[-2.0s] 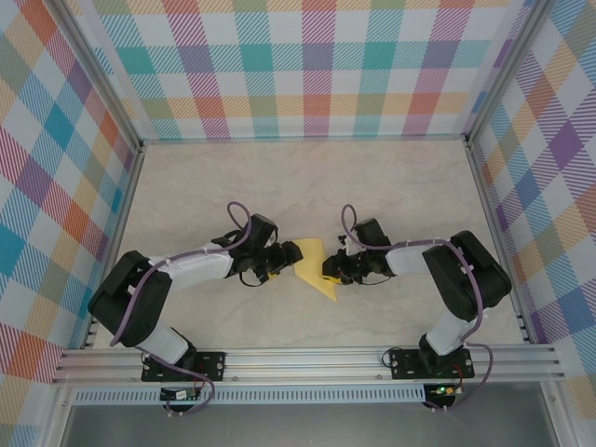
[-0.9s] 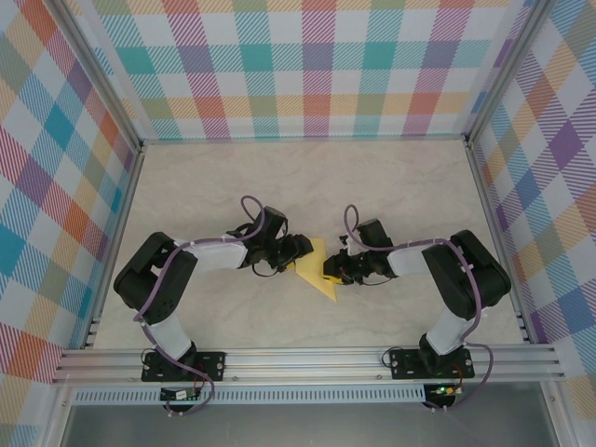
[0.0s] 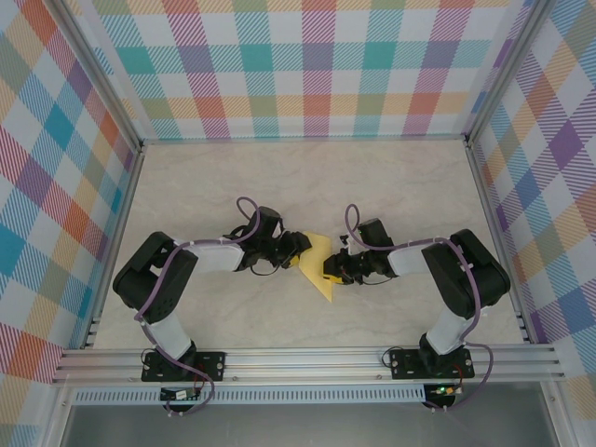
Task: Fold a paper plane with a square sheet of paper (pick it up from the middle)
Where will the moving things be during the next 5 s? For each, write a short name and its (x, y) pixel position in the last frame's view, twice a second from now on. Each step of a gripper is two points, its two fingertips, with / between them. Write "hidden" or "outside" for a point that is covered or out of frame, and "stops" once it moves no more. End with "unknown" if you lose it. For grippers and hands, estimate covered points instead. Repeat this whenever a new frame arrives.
robot's left gripper: (302, 255)/(310, 247) (301, 261)/(308, 254) (301, 261)/(310, 253) (303, 258)/(310, 253) (305, 255)/(305, 255) (298, 254)/(298, 254) (298, 254)/(298, 254) (298, 254)/(299, 254) (293, 258)/(303, 249) (297, 256)/(298, 255) (298, 254)/(298, 254)
robot's right gripper: (320, 274)/(324, 276) (320, 273)/(324, 276) (321, 273)/(325, 276) (324, 273)/(327, 276) (325, 265)/(333, 269) (309, 277)/(322, 270) (308, 287)/(320, 275) (314, 281)/(318, 276) stops

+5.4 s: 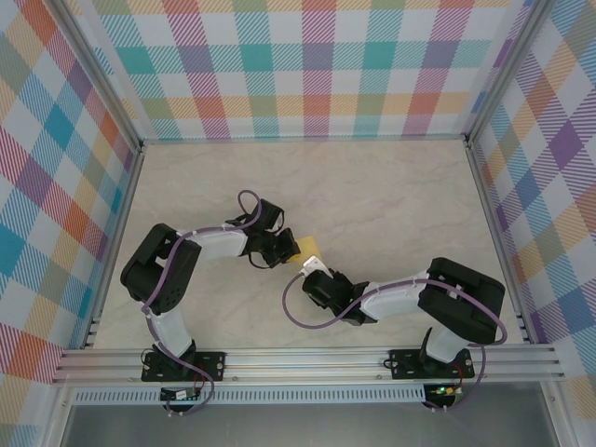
robot's left gripper: (298, 254)/(298, 254) (297, 255)/(298, 253) (271, 249)/(291, 235) (260, 257)/(282, 240) (276, 264)/(292, 251) (287, 255)/(292, 251) (287, 257)/(287, 257) (288, 257)/(288, 257) (274, 260)/(287, 251) (262, 257)/(278, 245) (260, 261)/(274, 249)
robot's right gripper: (319, 279)/(324, 274) (323, 276)/(323, 276) (315, 274)/(316, 274) (311, 278)/(312, 278) (311, 280)/(311, 279) (310, 281)/(311, 280) (309, 286)/(313, 282) (306, 281)/(309, 279) stops

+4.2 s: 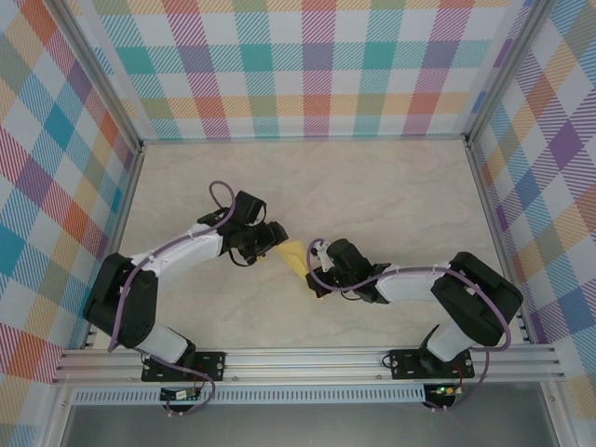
robot's left gripper: (264, 253)/(283, 240) (262, 260)/(277, 249) (257, 263)/(271, 250) (252, 261)/(266, 247) (253, 262)/(266, 248) (257, 261)/(271, 248) (266, 263)/(279, 250) (278, 258)/(290, 248) (301, 255)/(313, 247) (307, 252)/(318, 245) (307, 250)/(320, 243)

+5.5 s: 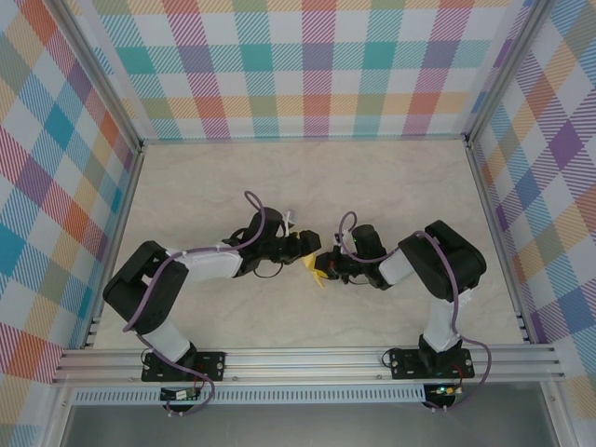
robot's right gripper: (310, 267)/(310, 267) (310, 266)/(310, 266) (313, 267)/(314, 269) (316, 273)/(317, 274) (315, 278)/(317, 279) (316, 278)/(318, 279) (315, 278)/(320, 279) (318, 279)/(321, 280) (322, 286)/(324, 286) (324, 289)/(327, 289) (316, 275)/(316, 275)

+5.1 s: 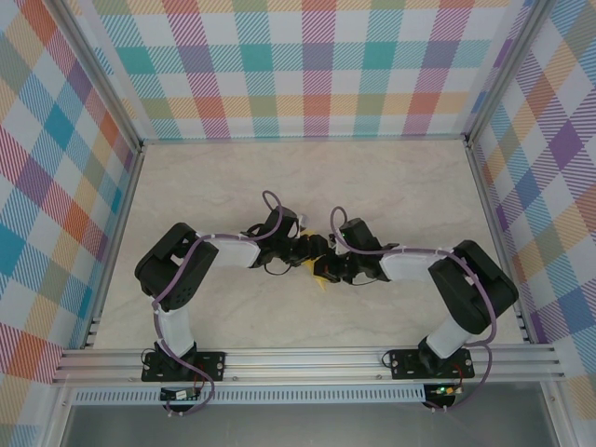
robot's left gripper: (315, 257)/(328, 251) (315, 257)/(328, 251) (315, 257)/(328, 251) (315, 257)/(328, 251) (315, 257)/(328, 251) (315, 257)/(328, 250) (315, 257)/(328, 250) (315, 256)/(328, 249) (309, 242)/(327, 236) (305, 255)/(320, 250) (305, 257)/(320, 252)
robot's right gripper: (313, 273)/(313, 273) (314, 277)/(314, 277) (319, 286)/(319, 286) (323, 289)/(323, 289) (312, 272)/(313, 272) (321, 286)/(322, 287) (314, 270)/(314, 270) (316, 273)/(316, 273) (318, 276)/(318, 276) stops

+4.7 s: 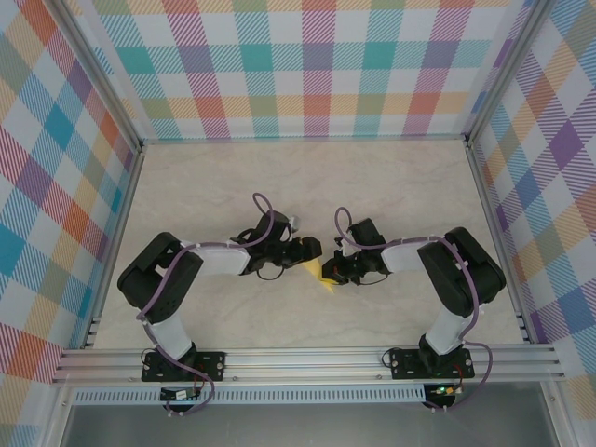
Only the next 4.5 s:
robot's left gripper: (307, 258)/(322, 252) (304, 256)/(319, 251) (298, 250)/(312, 244) (283, 239)/(297, 232) (292, 229)/(304, 223) (319, 267)/(328, 264) (319, 264)/(328, 260) (312, 265)/(315, 263) (313, 266)/(316, 264) (299, 251)/(303, 248)

